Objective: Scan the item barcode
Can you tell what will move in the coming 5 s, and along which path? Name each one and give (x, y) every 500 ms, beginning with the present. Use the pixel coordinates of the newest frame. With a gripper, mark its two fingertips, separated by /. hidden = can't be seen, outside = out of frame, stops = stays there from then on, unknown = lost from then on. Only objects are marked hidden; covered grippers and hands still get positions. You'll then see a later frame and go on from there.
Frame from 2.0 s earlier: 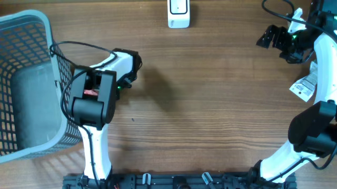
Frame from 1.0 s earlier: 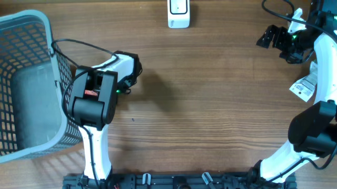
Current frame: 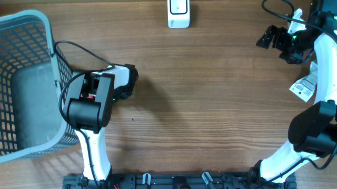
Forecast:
small red and white packet: (90, 95) (88, 95) (92, 95) (97, 96) hidden (173, 96) stops
robot's left gripper: (86, 114)/(89, 93) (88, 108)/(89, 95) (89, 106)/(90, 96) (105, 101)/(108, 92) (137, 92)/(143, 84) (174, 104)/(180, 98) (162, 108)/(180, 92) (157, 103)/(176, 89) (163, 106)/(179, 91) (164, 99)/(176, 88) (160, 104)/(177, 88)

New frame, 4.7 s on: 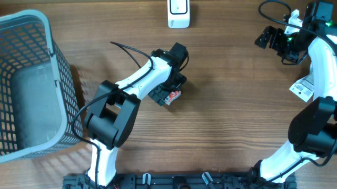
small red and white packet: (171, 96) (171, 96) (174, 96) (180, 101) (183, 95) (183, 81) (183, 67) (185, 84) (166, 126) (161, 135) (161, 135)
robot's left gripper: (161, 102)/(177, 87) (160, 103)/(177, 87) (165, 99)/(177, 89) (167, 105)/(178, 97) (184, 101)/(191, 92) (192, 77)/(193, 75) (188, 68)/(190, 58) (190, 61)/(191, 55) (191, 57)/(191, 54) (163, 47)/(182, 42) (97, 18)/(129, 6)
robot's right gripper: (256, 42)/(277, 53) (256, 42)/(277, 53) (256, 43)/(277, 53) (256, 43)/(277, 53) (256, 43)/(277, 53) (256, 43)/(277, 53) (256, 42)/(277, 52) (256, 42)/(277, 52) (254, 44)/(275, 54) (243, 45)/(265, 52) (229, 56)/(250, 60)

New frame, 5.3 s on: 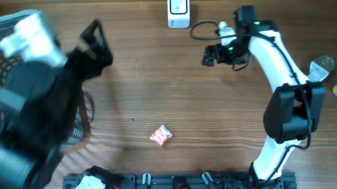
small red and white packet: (161, 135) (161, 135) (161, 135) (161, 135) (163, 136) (165, 137) (166, 139) (166, 142) stops
robot's left gripper: (57, 39)/(95, 23) (15, 83)/(54, 60) outside/(38, 62) outside/(23, 71) outside/(25, 74) outside/(26, 75) outside/(26, 75) outside/(26, 75) outside/(26, 75) outside/(26, 76) outside/(27, 77)
robot's right gripper: (203, 63)/(224, 62) (181, 82)/(201, 74) (170, 105)/(187, 91) (156, 135)/(170, 117) (149, 136)/(165, 117) (153, 139)/(170, 121) (154, 153)/(165, 133) (156, 152)/(166, 132) (156, 152)/(166, 132) (156, 152)/(166, 131) (157, 149)/(165, 127)

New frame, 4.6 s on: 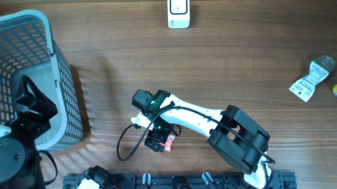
small red and white packet: (166, 142) (166, 142) (166, 142) (167, 140) (167, 140) (168, 140) (168, 139) (170, 133) (159, 114) (146, 102) (135, 94)
robot's left gripper: outside/(27, 76) outside/(27, 77) outside/(28, 78) outside/(28, 78) outside/(28, 78) outside/(28, 79) outside/(28, 79) outside/(31, 79) outside/(35, 79) outside/(35, 79) outside/(37, 79)
robot's right gripper: (156, 150)/(165, 129) (157, 149)/(165, 127) (158, 147)/(167, 126) (158, 146)/(168, 126) (156, 146)/(171, 126) (163, 145)/(175, 133) (163, 144)/(174, 135) (161, 140)/(173, 134) (150, 112)/(164, 111) (135, 103)/(144, 111) (127, 90)/(133, 99)

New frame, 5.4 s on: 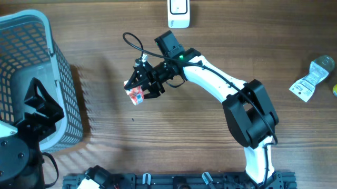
small red and white packet: (134, 93) (133, 80) (146, 62) (154, 36) (165, 16) (165, 11) (181, 11) (178, 6) (175, 11) (171, 12) hidden
robot's left gripper: outside/(37, 79) outside/(38, 79) outside/(39, 81) outside/(42, 89) outside/(42, 90) outside/(43, 93) stops
robot's right gripper: (126, 89)/(132, 98) (126, 79)/(130, 83) (140, 67)/(149, 62) (147, 33)/(159, 27) (158, 15)/(172, 9) (160, 9)/(175, 3) (175, 9)/(188, 5) (171, 4)/(185, 0) (168, 9)/(181, 5) (165, 11)/(177, 6) outside

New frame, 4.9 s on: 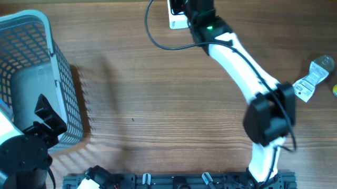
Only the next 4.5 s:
robot's left gripper: outside/(43, 96) outside/(44, 96) (2, 117)/(46, 95) (2, 117)/(46, 95) (4, 117)/(48, 95) (5, 117)/(49, 96) (5, 117)/(49, 96) (5, 117)/(49, 96) (5, 117)/(49, 96) outside/(37, 83)
robot's right gripper: outside (224, 26)/(240, 24) (311, 25)/(326, 32) (331, 48)/outside outside (330, 49)/outside (293, 20)/(315, 31) (224, 15)/(249, 16) (226, 26)/(254, 25) (270, 47)/(314, 43)

